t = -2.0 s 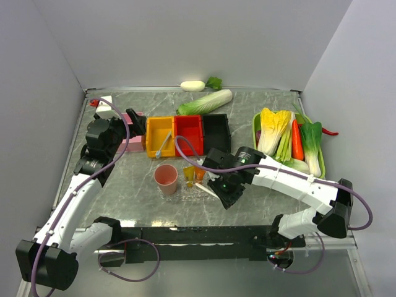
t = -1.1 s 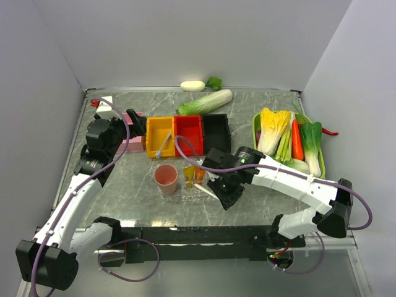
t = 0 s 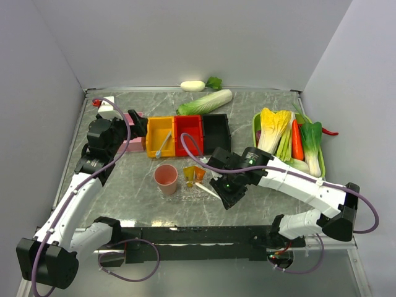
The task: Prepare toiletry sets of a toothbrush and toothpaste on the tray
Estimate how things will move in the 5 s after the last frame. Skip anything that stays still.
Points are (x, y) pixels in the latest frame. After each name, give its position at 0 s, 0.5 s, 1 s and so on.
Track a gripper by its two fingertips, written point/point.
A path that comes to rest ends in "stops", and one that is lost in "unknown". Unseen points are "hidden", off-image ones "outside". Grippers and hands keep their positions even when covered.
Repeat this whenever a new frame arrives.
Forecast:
robot's left gripper: (126, 121)/(146, 119) (126, 121)/(146, 119) (126, 121)/(147, 119) (126, 121)/(147, 120) (126, 121)/(147, 120) (127, 122)/(148, 120) (127, 121)/(148, 120) (127, 121)/(148, 120) (127, 121)/(148, 120) (133, 126)/(152, 124) (142, 143)/(156, 143)
robot's right gripper: (227, 207)/(229, 205) (229, 207)/(232, 205) (228, 207)/(231, 205) (224, 203)/(226, 201) (219, 200)/(222, 198) (217, 199)/(220, 197) (216, 197)/(218, 195) (214, 197)/(218, 193) (210, 198)/(221, 190) (207, 183)/(221, 175) (219, 178)/(232, 171)

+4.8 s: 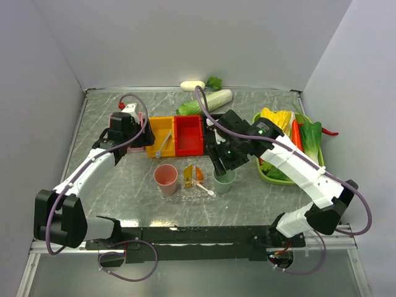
light blue toothbrush: (163, 144) (163, 144) (163, 144) (163, 144) (163, 143) (161, 135) (155, 123) (152, 130) (155, 151) (165, 170) (169, 183)
robot's left gripper: (138, 139)/(154, 138) (150, 153)/(161, 153) (152, 153)/(162, 153) (155, 153)/(163, 154) (158, 153)/(161, 153) (158, 150)/(161, 151) (150, 141)/(154, 142) (144, 147)/(148, 147) (144, 170)/(148, 171) (149, 189)/(152, 191) (150, 200)/(153, 202)
robot's right gripper: (218, 174)/(231, 167) (222, 184)/(234, 178) (221, 184)/(232, 178) (220, 185)/(230, 179) (219, 185)/(230, 179) (219, 184)/(230, 178) (223, 180)/(233, 175) (218, 155)/(229, 151) (229, 150)/(241, 146) (231, 149)/(242, 146) (232, 148)/(244, 146)

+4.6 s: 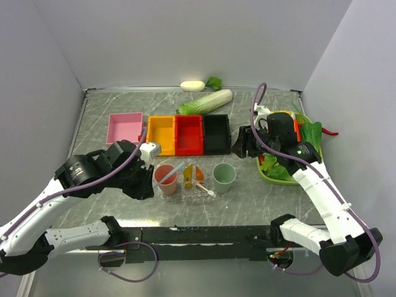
light blue toothbrush: (169, 175) (170, 186) (171, 189) (173, 190) (174, 191) (176, 192) (177, 193) (178, 193) (180, 192) stops
robot's left gripper: (150, 193)/(153, 195) (151, 201)/(154, 203) (154, 201)/(157, 203) (157, 202)/(160, 205) (159, 202)/(162, 204) (161, 203)/(164, 206) (161, 204)/(164, 206) (163, 202)/(166, 205) (166, 199)/(168, 202) stops

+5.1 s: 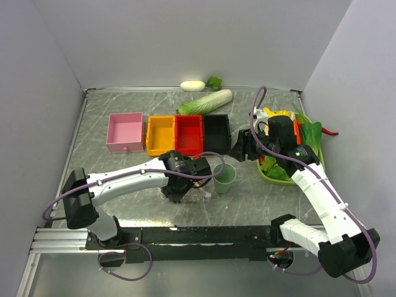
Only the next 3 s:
robot's left gripper: (169, 197)/(172, 200) (170, 197)/(174, 200) (167, 192)/(179, 202) (168, 182)/(187, 197) (152, 149)/(175, 155) (122, 130)/(145, 128) (114, 132)/(137, 127)
robot's right gripper: (229, 153)/(240, 150) (229, 153)/(240, 149) (229, 153)/(240, 149) (229, 152)/(243, 148) (237, 147)/(253, 144) (252, 142)/(271, 140) (259, 142)/(280, 140)

